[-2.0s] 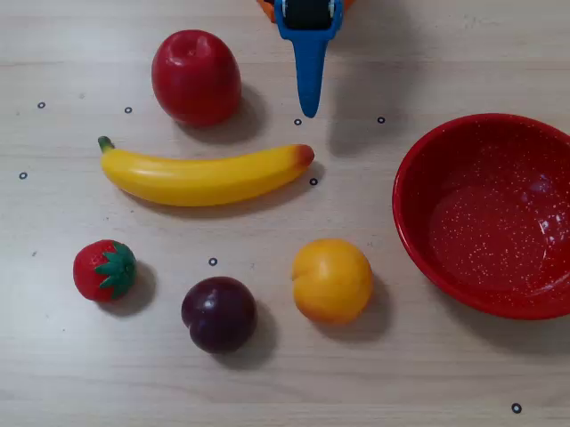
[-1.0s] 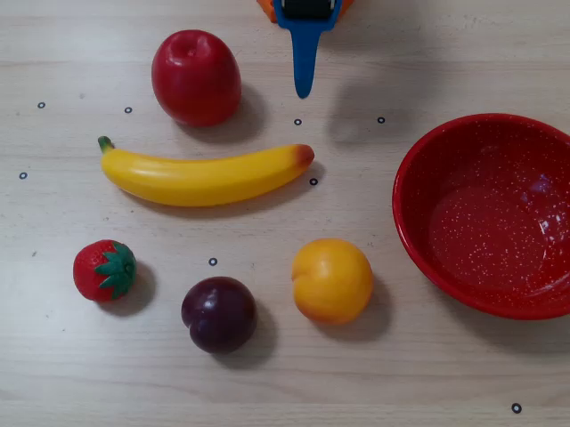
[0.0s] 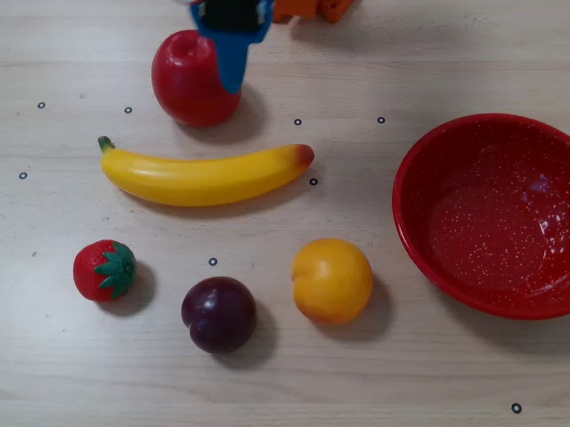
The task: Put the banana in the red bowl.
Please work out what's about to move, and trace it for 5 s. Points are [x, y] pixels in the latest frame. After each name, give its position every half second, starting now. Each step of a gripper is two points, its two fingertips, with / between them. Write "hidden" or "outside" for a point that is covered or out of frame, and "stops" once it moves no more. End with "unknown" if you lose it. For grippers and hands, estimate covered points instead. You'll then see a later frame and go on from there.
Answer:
yellow banana: [205, 177] [205, 177] [205, 177] [205, 177] [205, 177] [205, 177] [205, 177] [205, 177] [205, 177] [205, 174] [205, 163]
blue robot gripper: [232, 92]/[234, 88] [215, 141]/[219, 112] [197, 191]/[204, 136] [183, 231]/[192, 155] [187, 234]/[195, 151] [199, 241]/[203, 152] [198, 248]/[201, 153] [200, 248]/[202, 151] [200, 245]/[201, 148] [199, 228]/[198, 148] [195, 206]/[194, 143]

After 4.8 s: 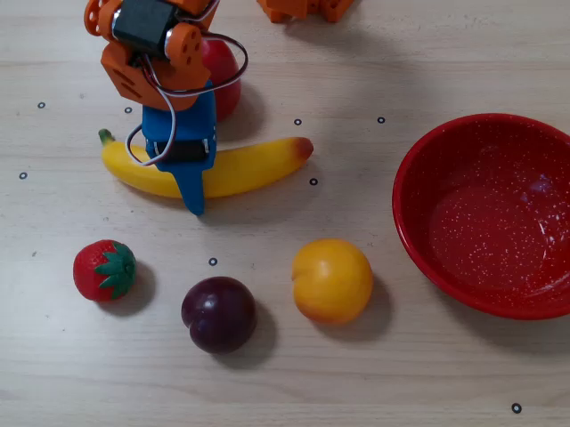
yellow banana: [205, 169] [204, 153] [197, 148] [288, 134] [405, 144] [493, 175] [511, 187] [515, 204] [517, 195] [517, 192] [517, 190]
blue robot gripper: [197, 213]/[195, 149] [193, 196]/[192, 135] [177, 193]/[187, 128] [291, 183]/[286, 115] [435, 187]/[403, 125] [535, 207]/[485, 156] [509, 196]/[485, 173] [455, 169]/[447, 165] [343, 118]/[341, 115] [325, 118]/[325, 115] [308, 118]/[308, 115]

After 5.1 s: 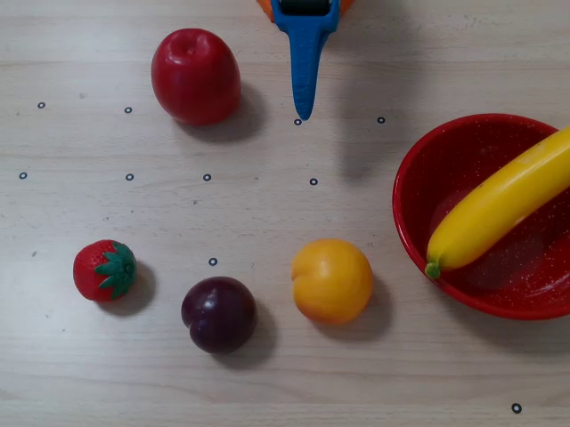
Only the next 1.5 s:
blue robot gripper: [305, 118]/[305, 115] [312, 117]/[312, 113] stops

